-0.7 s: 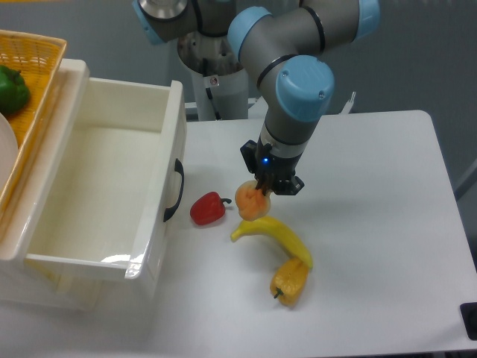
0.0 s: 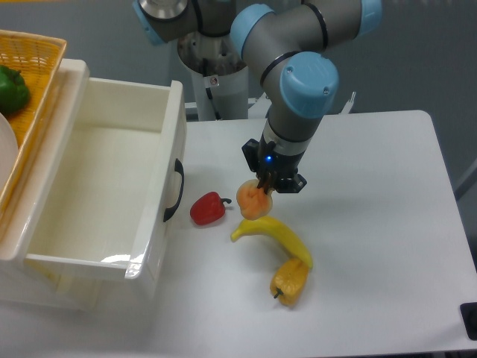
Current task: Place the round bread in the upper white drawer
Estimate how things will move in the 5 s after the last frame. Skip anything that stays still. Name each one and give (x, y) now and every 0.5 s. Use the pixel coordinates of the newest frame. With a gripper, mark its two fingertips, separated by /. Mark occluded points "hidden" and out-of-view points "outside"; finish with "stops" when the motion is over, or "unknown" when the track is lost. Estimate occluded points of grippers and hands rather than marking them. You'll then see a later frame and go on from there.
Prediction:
round bread: (254, 200) (249, 195) (241, 189) (220, 177) (190, 163) (158, 157) (128, 157) (115, 159) (109, 158) (108, 185) (120, 211)
gripper: (266, 188)/(261, 184) (270, 184)/(265, 181) (253, 173)/(248, 170) (230, 161)/(223, 158) (204, 145)/(196, 141) (166, 141)/(159, 137) (144, 143)/(135, 137) (132, 151)/(114, 138) (128, 152)/(107, 136) (130, 154)/(100, 131) (131, 154)/(99, 130)

